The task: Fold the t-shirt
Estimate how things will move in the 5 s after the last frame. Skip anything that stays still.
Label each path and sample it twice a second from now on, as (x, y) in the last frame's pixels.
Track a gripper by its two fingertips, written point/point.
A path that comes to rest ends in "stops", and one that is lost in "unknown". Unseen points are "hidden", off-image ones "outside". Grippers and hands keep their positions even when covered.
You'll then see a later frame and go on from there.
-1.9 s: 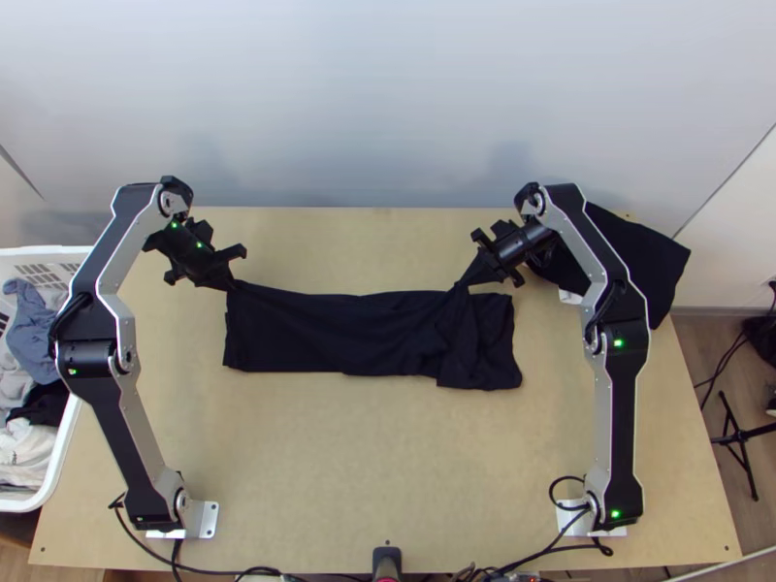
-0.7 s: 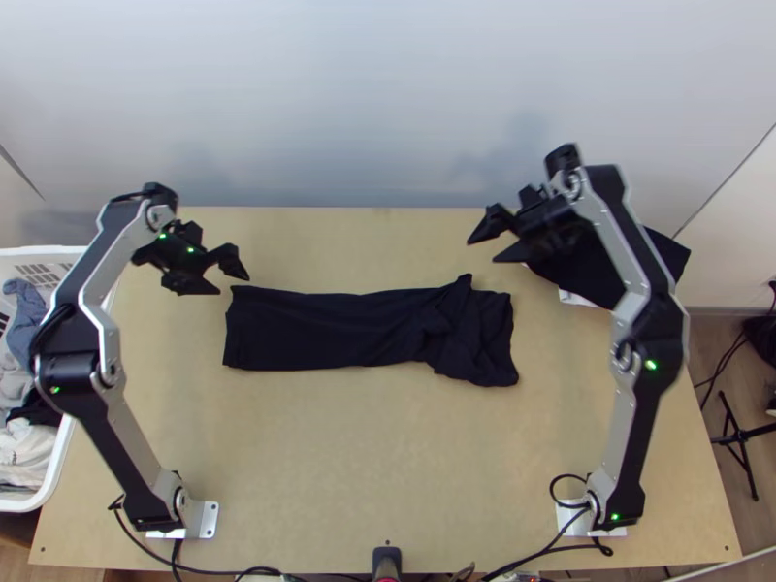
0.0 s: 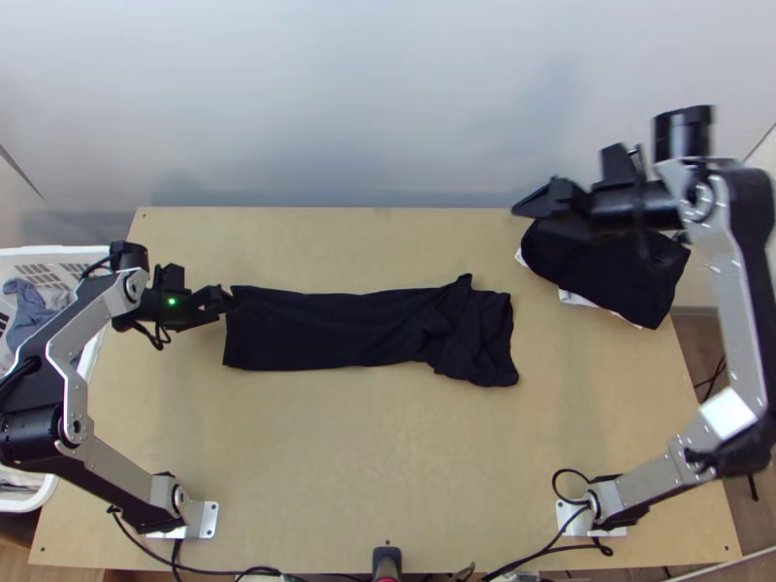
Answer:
dark navy t-shirt: (376, 330) (376, 330) (376, 330) (367, 328) (316, 323) (342, 323) (354, 325) (366, 327) (373, 329) stops
robot's left gripper: (218, 320)/(242, 307) (228, 325)/(254, 316) (243, 327)/(269, 322) (261, 319)/(262, 319) (190, 307)/(191, 306) (289, 298)/(290, 298) (369, 318)/(370, 317) (399, 323)/(429, 318) (366, 280)/(400, 274) (287, 297)/(321, 300) (263, 305)/(299, 311)
robot's right gripper: (506, 209)/(537, 227) (575, 158)/(600, 182) (614, 157)/(635, 184) (609, 177)/(630, 205) (593, 209)/(615, 237) (568, 248)/(590, 275) (557, 281)/(579, 306) (539, 311)/(559, 334) (492, 338)/(519, 358) (447, 333)/(476, 344) (430, 332)/(458, 343)

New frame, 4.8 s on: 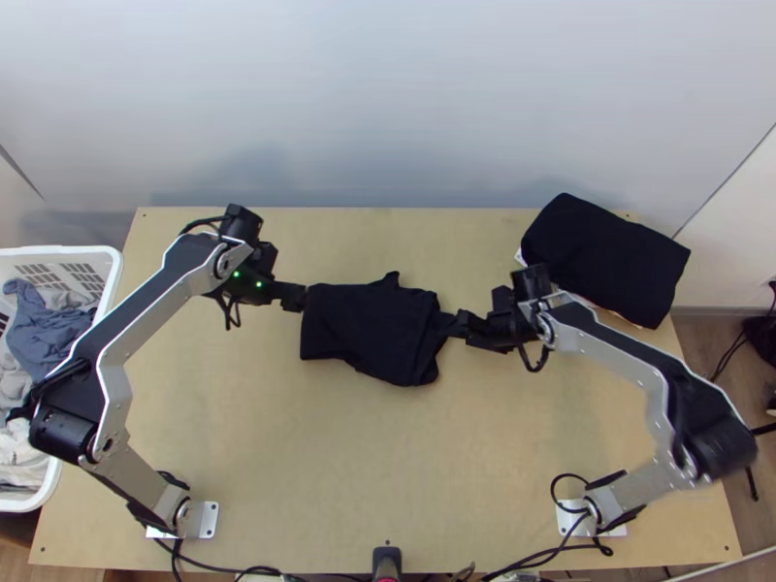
dark navy t-shirt: (373, 329) (380, 316) (386, 304) (393, 291) (501, 212) (563, 197) (587, 209) (595, 218) (592, 227) (595, 234) (601, 240)
robot's left gripper: (268, 304)/(304, 309) (258, 308)/(294, 313) (244, 311)/(281, 314) (236, 311)/(272, 313) (232, 312)/(269, 313) stops
robot's right gripper: (437, 332)/(466, 343) (412, 332)/(440, 342) (376, 338)/(401, 343) (401, 273)/(404, 275) (520, 175)/(519, 179) (584, 168)/(583, 173) (606, 187)/(604, 191) (633, 189)/(631, 193) (611, 206)/(610, 210) (615, 220)/(615, 224) (627, 215)/(633, 240)

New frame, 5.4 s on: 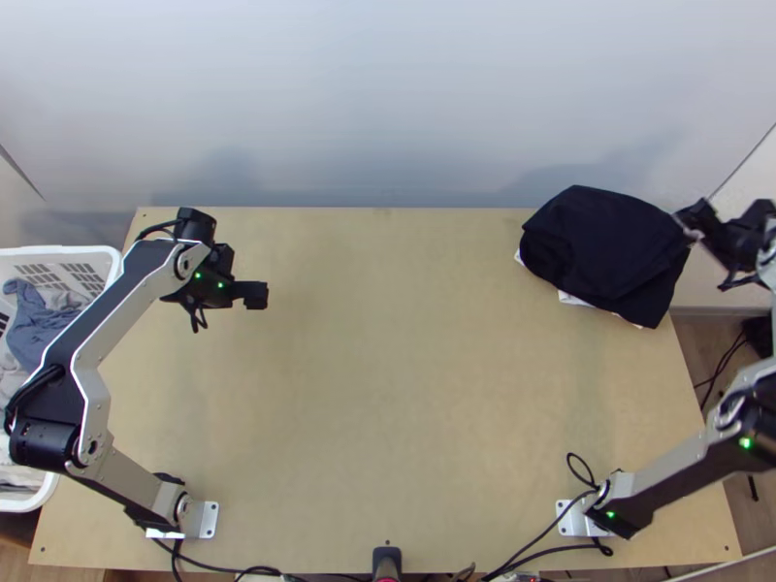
robot's left gripper: (229, 307)/(266, 307) (229, 305)/(266, 306) (215, 308)/(252, 307) (214, 307)/(251, 306) (212, 306)/(249, 304) (211, 307)/(249, 304) (210, 307)/(248, 304) (194, 294)/(233, 286) (136, 237)/(177, 221) (52, 262)/(101, 243) (72, 313)/(123, 299)
robot's right gripper: (676, 208)/(703, 237) (606, 220)/(635, 247) (606, 221)/(636, 241) (649, 176)/(687, 194) (621, 179)/(669, 182) (597, 226)/(641, 228) (599, 171)/(648, 176) (586, 191)/(632, 192) (664, 125)/(732, 138) (723, 238)/outside (632, 321)/(701, 319)

